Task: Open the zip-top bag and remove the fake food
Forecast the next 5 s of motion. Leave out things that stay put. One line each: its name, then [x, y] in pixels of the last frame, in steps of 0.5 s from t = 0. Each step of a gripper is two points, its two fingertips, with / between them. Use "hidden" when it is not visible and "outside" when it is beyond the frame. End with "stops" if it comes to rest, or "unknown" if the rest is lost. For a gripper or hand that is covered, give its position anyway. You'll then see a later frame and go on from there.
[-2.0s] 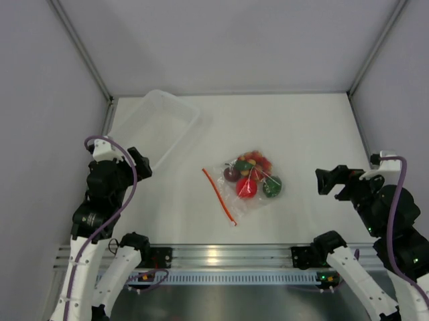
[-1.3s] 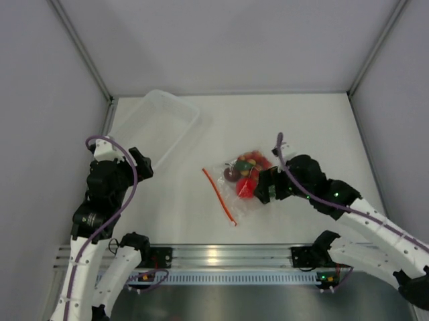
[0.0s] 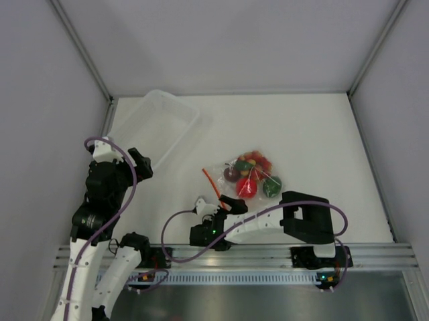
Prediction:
clear zip-top bag with orange zipper: [243, 185] [242, 183] [242, 185] [244, 189] [247, 194] [253, 203] [252, 202] [248, 193] [253, 197] [253, 191] [256, 191]
red fake apple: [246, 188] [247, 187] hidden [245, 201] [250, 204] [255, 213] [254, 212] [252, 203] [257, 204] [258, 195] [260, 196]
robot's left gripper: [124, 167]/[148, 159] [124, 167]/[148, 159] [143, 161]/[165, 159] [212, 154]/[224, 164] [234, 147]/[241, 174] [239, 157]/[243, 183] [244, 172]/[244, 178] [246, 171]/[246, 171] [244, 169]/[244, 169] [247, 168]/[247, 168] [248, 166]/[248, 166]
robot's right gripper: [230, 216]/[242, 200] [236, 205]/[237, 204] [232, 199]/[233, 198] [251, 183]/[252, 183] [255, 192]/[256, 191] [256, 188]/[257, 187] [258, 191]/[259, 190] [257, 193]/[268, 177] [273, 191]/[284, 174] [273, 187]/[278, 178] [276, 181]/[277, 180]

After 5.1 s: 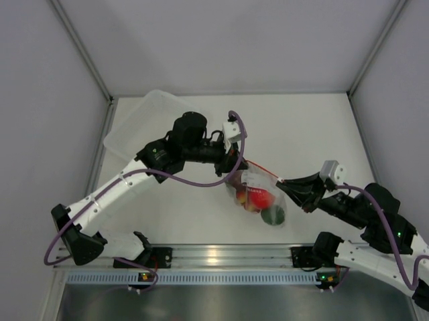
clear zip-top bag with orange zipper: [257, 192] [258, 193] [260, 195] [263, 204] [250, 204] [248, 209] [248, 209] [249, 208] [251, 206] [258, 202] [270, 198]
red fake apple: [261, 197] [264, 198] [266, 201] [267, 211] [259, 210] [258, 212] [257, 212] [257, 212] [259, 210] [267, 206] [280, 203]
robot's left gripper: [248, 166]/[248, 166] [249, 167]/[249, 167] [250, 168]/[250, 168] [246, 154]/[254, 176] [248, 163]/[246, 192] [255, 168]/[252, 185] [255, 177]/[252, 189] [256, 180]/[254, 187] [256, 182]/[255, 184] [250, 179]/[250, 181] [234, 174]/[234, 176]
robot's right gripper: [276, 182]/[277, 180] [275, 181]/[275, 180] [274, 179]/[275, 179] [261, 180]/[262, 180] [255, 186]/[255, 185] [251, 189]/[251, 188] [252, 188]/[252, 188] [252, 187]/[252, 187] [252, 187]/[252, 186] [260, 180]/[261, 179] [281, 169]/[281, 169]

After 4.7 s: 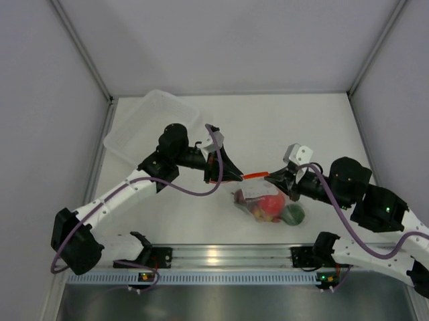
clear zip-top bag with orange zipper: [263, 199] [273, 198] [277, 197] [264, 204] [257, 209] [255, 210] [254, 209] [245, 196] [226, 171] [218, 164] [219, 167]
red fake apple: [271, 203] [284, 203] [288, 203] [276, 210] [269, 215] [268, 216] [267, 216] [259, 202] [235, 173] [223, 161] [224, 163]
robot's left gripper: [243, 176]/[242, 178] [231, 173]/[231, 175] [224, 170]/[224, 171] [221, 150]/[227, 166] [232, 167]/[235, 186] [238, 178]/[238, 196] [242, 193]/[242, 194] [241, 183]/[241, 183] [225, 147]/[225, 147] [213, 148]/[213, 148] [219, 149]/[219, 149]
robot's right gripper: [265, 176]/[265, 175] [287, 169]/[288, 169] [289, 171]/[289, 170] [263, 188]/[263, 188] [262, 192]/[262, 192] [262, 193]/[262, 192] [262, 193]/[262, 193] [262, 189]/[262, 188] [262, 169]/[281, 156] [249, 174]/[264, 173] [234, 171]/[246, 172]

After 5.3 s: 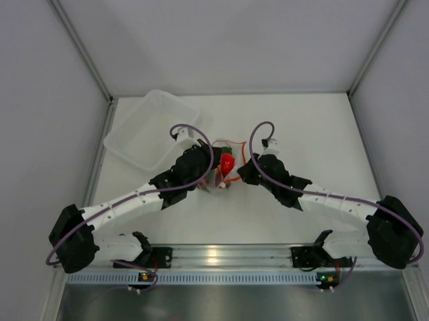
clear zip-top bag with orange zipper: [221, 167] [235, 169] [241, 170] [246, 171] [253, 176] [257, 183] [259, 189] [257, 192] stops
red fake apple: [225, 163] [240, 165] [246, 169] [254, 173] [261, 174] [264, 178] [267, 181] hidden [257, 182] [256, 183] [259, 186]
robot's left gripper: [221, 149]/[221, 149] [221, 151]/[221, 151] [230, 151]/[230, 151] [243, 148]/[243, 148] [257, 157]/[257, 157] [249, 167]/[249, 167] [245, 170]/[245, 170] [247, 170]/[247, 170] [244, 171]/[244, 171] [244, 170]/[244, 170] [249, 172]/[249, 172]
robot's right gripper: [239, 170]/[239, 170] [272, 173]/[272, 173] [272, 156]/[277, 156] [249, 159]/[254, 158] [262, 165]/[268, 163] [265, 163]/[272, 161] [255, 180]/[266, 175] [258, 187]/[273, 181] [249, 186]/[268, 180] [249, 186]/[267, 181] [255, 190]/[273, 185]

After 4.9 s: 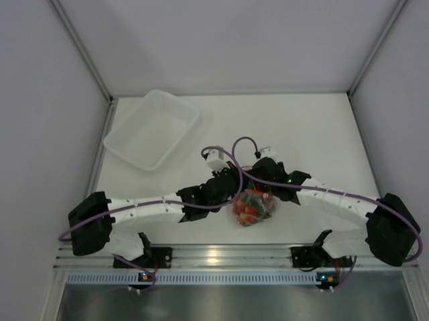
clear zip-top bag with orange zipper: [256, 195] [260, 194] [260, 194] [256, 195] [256, 197] [259, 193] [257, 192] [252, 191] [248, 191] [238, 187] [222, 183]
red fake apple: [259, 186] [262, 186] hidden hidden hidden hidden hidden hidden [252, 175] [245, 166] [223, 133]
robot's left gripper: [249, 172]/[249, 172] [255, 170]/[255, 170] [251, 173]/[251, 173] [245, 172]/[245, 172] [247, 175]/[247, 175] [253, 169]/[253, 169] [240, 167]/[240, 167] [233, 168]/[233, 168] [233, 167]/[233, 167] [216, 167]/[216, 167] [193, 171]/[193, 171]
robot's right gripper: [254, 190]/[273, 185] [259, 186]/[278, 181] [257, 190]/[275, 184] [249, 190]/[271, 183] [250, 194]/[269, 189] [258, 190]/[279, 183] [257, 190]/[278, 183] [247, 182]/[268, 177] [237, 173]/[258, 167] [232, 170]/[251, 162] [211, 137]/[230, 129]

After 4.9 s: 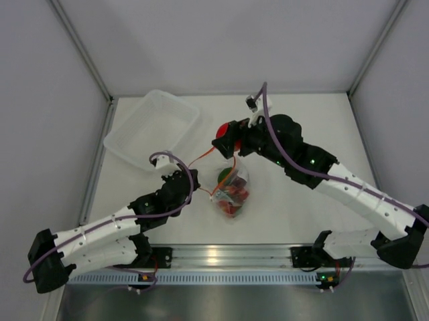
clear zip-top bag with orange zipper: [223, 183] [217, 186] [217, 187] [217, 187] [217, 187] [219, 188] [224, 187] [232, 187] [238, 188] [244, 187] [257, 173]
red fake apple: [228, 136] [193, 111] [171, 112] [168, 122] [160, 125] [156, 126] [160, 128] [162, 132] [163, 135] [163, 140] [165, 139]
robot's left gripper: [195, 170]/[195, 170] [191, 179]/[191, 179] [191, 183]/[191, 183] [192, 183]/[192, 183] [192, 184]/[192, 184] [194, 180]/[194, 180] [203, 172]/[203, 172] [221, 168]/[221, 168] [231, 168]/[231, 168] [231, 167]/[231, 167] [232, 161]/[232, 161]
robot's right gripper: [214, 141]/[234, 133] [181, 114]/[199, 107] [161, 118]/[176, 109] [162, 123]/[177, 112] [162, 117]/[180, 105] [189, 112]/[211, 103] [228, 143]/[246, 139] [255, 164]/[269, 162] [257, 174]/[268, 173] [270, 177]/[270, 177] [287, 154]/[287, 154]

